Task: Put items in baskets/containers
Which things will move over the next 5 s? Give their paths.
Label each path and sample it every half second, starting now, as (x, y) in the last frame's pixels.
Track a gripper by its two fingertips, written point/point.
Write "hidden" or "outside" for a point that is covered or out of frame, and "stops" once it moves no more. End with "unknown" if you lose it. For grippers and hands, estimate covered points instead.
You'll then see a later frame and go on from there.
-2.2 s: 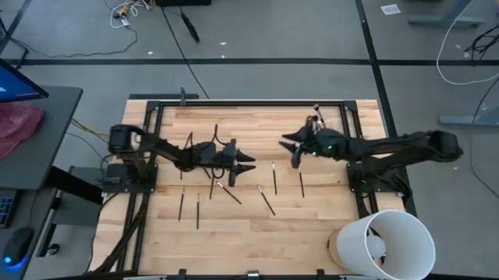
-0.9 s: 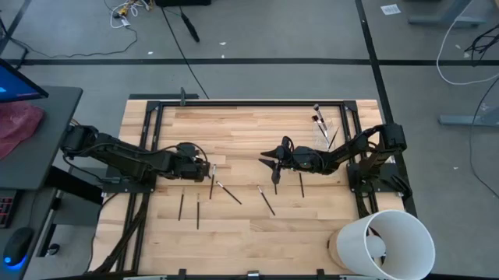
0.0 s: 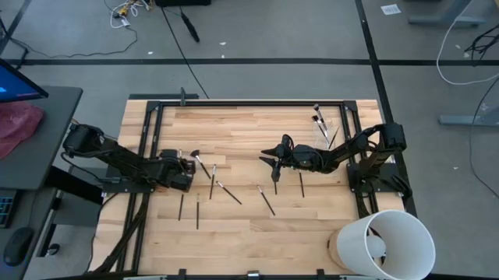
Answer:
slim makeup brush with pale tip: (181, 164) (181, 164) (184, 163) (202, 162) (219, 160) (233, 159) (236, 157) (267, 146) (315, 136) (321, 137) (327, 138)
robot's left gripper: (178, 159)/(185, 159) (180, 160)/(181, 160) (187, 157)/(187, 158) (212, 154)/(213, 155) (232, 158)/(232, 158) (234, 159)/(234, 159) (233, 158)/(233, 158) (230, 150)/(234, 158) (230, 150)/(234, 158) stops
robot's right gripper: (259, 157)/(261, 152) (259, 157)/(261, 152) (258, 157)/(260, 152) (250, 165)/(250, 160) (234, 166)/(234, 158) (233, 160)/(233, 155) (233, 157)/(233, 157) (256, 138)/(256, 138) (314, 124)/(314, 124) (324, 133)/(324, 133) (325, 133)/(325, 133)

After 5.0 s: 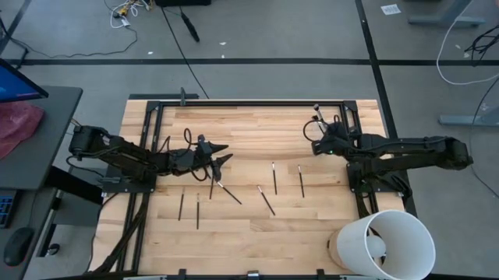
fan-shaped makeup brush: (201, 164) (201, 164) (201, 164) (201, 164) (201, 164) (201, 164) (201, 164) (202, 164) (202, 165) (203, 166) (217, 159)
robot's left gripper: (229, 146)/(233, 154) (229, 147)/(233, 154) (229, 147)/(233, 154) (229, 147)/(233, 154) (225, 157)/(229, 162) (210, 170)/(214, 173) (201, 177)/(202, 177) (199, 166)/(209, 167) (199, 165)/(206, 165) (202, 166)/(203, 167) (213, 162)/(213, 162)
robot's right gripper: (325, 133)/(325, 133) (322, 136)/(324, 135) (321, 136)/(328, 133) (289, 143)/(292, 139) (263, 162)/(263, 158) (250, 172)/(250, 168) (252, 185)/(251, 180) (255, 188)/(254, 184) (255, 189)/(254, 184) (259, 188)/(258, 183) (262, 183)/(261, 178)

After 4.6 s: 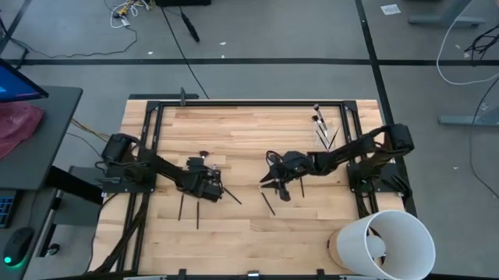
fan-shaped makeup brush: (203, 166) (221, 158) (238, 150) (256, 142) (261, 135) (274, 127) (291, 119) (309, 111) (318, 112) (320, 119) (322, 125)
robot's left gripper: (202, 167)/(203, 167) (216, 161)/(217, 161) (231, 153)/(232, 153) (253, 144)/(253, 145) (260, 134)/(261, 135) (261, 133)/(261, 134) (261, 132)/(261, 135) (257, 129)/(259, 139) stops
robot's right gripper: (261, 187)/(260, 183) (259, 181)/(259, 176) (256, 155)/(257, 149) (260, 165)/(261, 158) (268, 141)/(270, 136) (262, 133)/(264, 128) (264, 131)/(264, 130) (295, 109)/(295, 109) (321, 104)/(321, 104) (325, 112)/(325, 112) (322, 117)/(322, 117)

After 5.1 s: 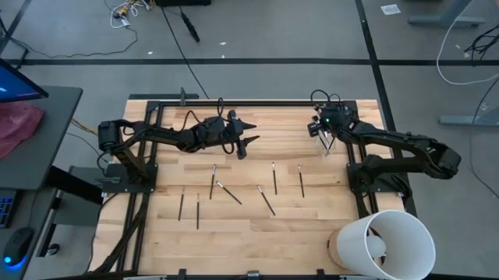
thin black and silver makeup brush: (212, 182) (212, 182) (212, 182) (212, 182) (212, 182) (212, 182) (212, 182) (211, 177) (209, 177) (222, 179) (232, 181)
robot's left gripper: (257, 126)/(259, 136) (257, 126)/(259, 136) (257, 127)/(259, 136) (254, 136)/(257, 144) (221, 162)/(226, 170) (209, 171)/(216, 177) (211, 170)/(216, 174) (212, 171)/(212, 172) (215, 172)/(216, 172) (225, 172)/(225, 172) (237, 181)/(237, 182)
robot's right gripper: (322, 118)/(322, 118) (318, 116)/(322, 114) (316, 109)/(321, 107) (283, 134)/(284, 132) (266, 163)/(266, 162) (262, 179)/(262, 178) (263, 184)/(263, 182) (263, 183)/(263, 181) (264, 186)/(264, 184) (258, 183)/(259, 180) (237, 184)/(239, 176)

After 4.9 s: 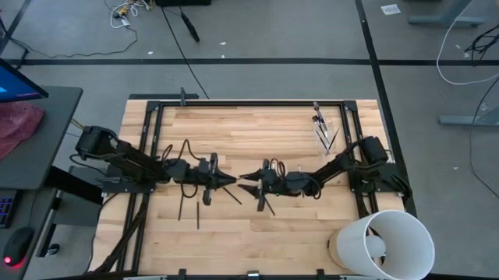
thin black and silver makeup brush: (232, 180) (232, 181) (233, 182) (254, 176) (305, 152) (330, 132) (324, 124) (322, 125) (322, 127) (321, 129) (322, 132)
robot's left gripper: (236, 180)/(236, 181) (237, 182)/(237, 182) (237, 181)/(237, 182) (237, 172)/(237, 180) stops
robot's right gripper: (238, 185)/(240, 177) (238, 183)/(239, 178) (238, 182)/(238, 182) (248, 178)/(249, 177) (307, 149)/(307, 148) (332, 120)/(332, 120) (326, 119)/(327, 119) (317, 121)/(318, 120) (319, 124)/(320, 124) stops

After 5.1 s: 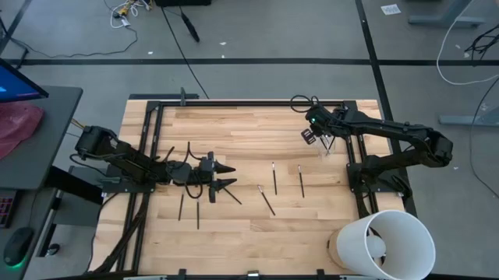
thin black makeup brush: (182, 204) (182, 204) (182, 204) (182, 204) (182, 204) (182, 204) (183, 204) (189, 206) (196, 207) (227, 231) (259, 262)
robot's left gripper: (236, 170)/(237, 179) (236, 169)/(237, 178) (236, 166)/(238, 175) (232, 175)/(234, 183) (201, 198)/(205, 203) (175, 197)/(180, 201) (178, 190)/(186, 197) (183, 194)/(186, 197) (191, 192)/(191, 192) (202, 186)/(202, 186) (207, 188)/(208, 190)
robot's right gripper: (315, 125)/(319, 123) (307, 118)/(314, 114) (264, 148)/(267, 142) (244, 191)/(245, 185) (240, 190)/(242, 184) (239, 182)/(241, 177) (239, 180)/(241, 175) (239, 177)/(241, 172) (241, 179)/(243, 174) (242, 192)/(243, 186) (266, 244)/(263, 238)

